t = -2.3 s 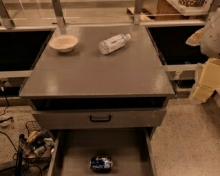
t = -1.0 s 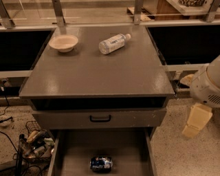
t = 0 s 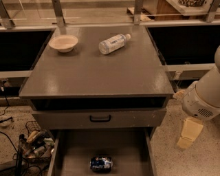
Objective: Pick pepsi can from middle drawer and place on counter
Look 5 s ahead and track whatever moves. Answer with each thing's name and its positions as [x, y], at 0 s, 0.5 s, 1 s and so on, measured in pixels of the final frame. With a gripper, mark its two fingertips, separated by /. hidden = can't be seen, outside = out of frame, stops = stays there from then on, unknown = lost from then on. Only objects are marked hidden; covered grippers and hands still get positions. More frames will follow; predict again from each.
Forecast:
robot gripper with yellow fingers: [179, 148]/[174, 96] [172, 156]/[166, 106] [165, 165]/[159, 115] [164, 169]/[154, 121] [161, 172]/[153, 123] [157, 173]/[155, 124] [153, 174]/[153, 126] [149, 174]/[151, 127] [145, 174]/[147, 129] [141, 175]/[142, 132] [138, 175]/[140, 134]

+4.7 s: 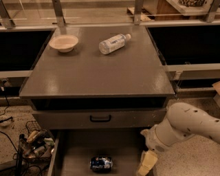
robot gripper with yellow fingers: [140, 175]/[141, 133] [137, 175]/[138, 135] [133, 174]/[134, 140] [130, 174]/[132, 139] [125, 174]/[129, 139] [121, 173]/[124, 139] [117, 172]/[120, 139] [124, 175]/[123, 143] [123, 175]/[124, 143] [123, 175]/[124, 143] [121, 175]/[123, 142]

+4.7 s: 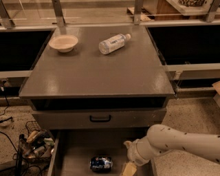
robot gripper with yellow fingers: [123, 175]/[124, 143] [120, 175]/[123, 141] [116, 174]/[122, 139] [112, 173]/[120, 138] [110, 172]/[118, 137] [109, 175]/[117, 139] [107, 175]/[117, 140] [105, 175]/[118, 140] [103, 175]/[115, 140] [100, 175]/[112, 141] [98, 175]/[110, 142]

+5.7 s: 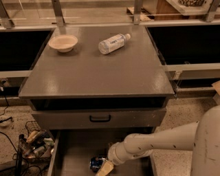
blue pepsi can: [101, 164] [101, 164] [101, 164] [101, 164] [101, 163] [101, 165] [101, 166] [101, 165] [101, 163] [103, 160] [106, 157]
robot gripper with yellow fingers: [97, 175]/[109, 144] [97, 175]/[107, 147] [96, 175]/[106, 147] [96, 175]/[105, 147] [96, 171]/[103, 149] [97, 172]/[102, 155] [97, 172]/[101, 156] [96, 171]/[101, 155] [95, 170]/[100, 154] [97, 167]/[102, 150] [100, 164]/[105, 146]

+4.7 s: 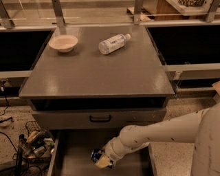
blue pepsi can: [103, 159] [108, 155] [110, 155] [119, 156] [125, 150] [130, 141] [135, 132] [137, 125] [143, 112] [142, 105] [138, 97]
robot gripper with yellow fingers: [97, 166]/[102, 149] [102, 163]/[107, 145] [104, 162]/[109, 144] [113, 163]/[119, 143] [118, 158]/[126, 137] [122, 149]/[131, 128] [126, 140]/[136, 120] [128, 133]/[138, 112] [133, 120]/[144, 99] [131, 112]/[144, 91] [127, 105]/[139, 83]

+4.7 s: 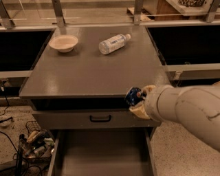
blue pepsi can: [142, 102] [135, 95] [129, 87] [122, 77] [114, 68] [108, 64] [106, 69] [102, 73] stops
robot gripper with yellow fingers: [131, 110]/[143, 88] [125, 102]/[137, 81] [120, 95]/[131, 73] [113, 85]/[122, 64] [106, 75]/[114, 56] [100, 72]/[108, 53] [98, 77]/[105, 58] [95, 81]/[102, 63] [94, 81]/[102, 63] stops

